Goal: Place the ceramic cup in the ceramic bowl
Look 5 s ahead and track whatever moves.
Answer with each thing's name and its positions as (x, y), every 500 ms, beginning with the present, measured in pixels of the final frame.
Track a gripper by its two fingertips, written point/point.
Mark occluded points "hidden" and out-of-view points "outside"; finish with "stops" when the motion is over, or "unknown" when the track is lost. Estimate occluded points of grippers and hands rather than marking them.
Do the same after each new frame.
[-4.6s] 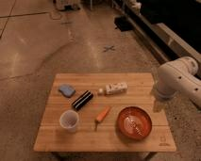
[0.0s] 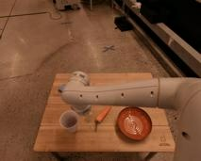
white cup: (69, 121) (69, 121) (69, 121) (69, 121) (70, 121) (71, 121) (72, 122) (73, 122) (74, 122) (76, 122) (77, 123)
robot's right gripper: (87, 125)/(78, 110) (86, 126)/(77, 113) (86, 127)/(77, 113) (88, 125)/(75, 107) (86, 128)/(72, 110) (83, 136)/(67, 118) (82, 142)/(64, 124) (82, 143)/(64, 127) (81, 141)/(66, 128) (78, 139)/(69, 131) (81, 134)/(74, 128)

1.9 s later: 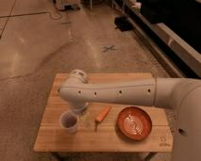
white cup: (69, 121) (71, 121) (72, 122) (73, 122) (74, 122) (75, 122) (77, 123) (78, 123) (84, 121) (89, 120) (95, 119)
robot's right gripper: (87, 125)/(74, 108) (84, 135)/(68, 116) (82, 141)/(64, 124) (82, 143)/(64, 127) (82, 142)/(65, 127) (79, 139)/(70, 131) (81, 136)/(72, 129) (84, 129)/(80, 126) (90, 125)/(86, 122) (96, 122)/(92, 118) (107, 118)/(104, 115)

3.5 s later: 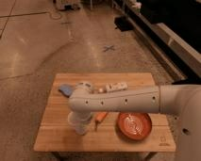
white cup: (78, 123) (84, 121) (89, 120) (95, 119) (101, 117) (106, 116) (112, 115) (118, 113) (124, 112) (127, 112) (129, 113)
robot's right gripper: (84, 129)/(80, 126) (90, 125)/(86, 122) (96, 122)/(92, 118) (107, 118)/(104, 115) (119, 117)/(116, 113) (126, 119)/(123, 114) (128, 120)/(125, 116) (129, 121)/(126, 116) (129, 122)/(126, 118) (131, 125)/(125, 117) (132, 120)/(131, 119)

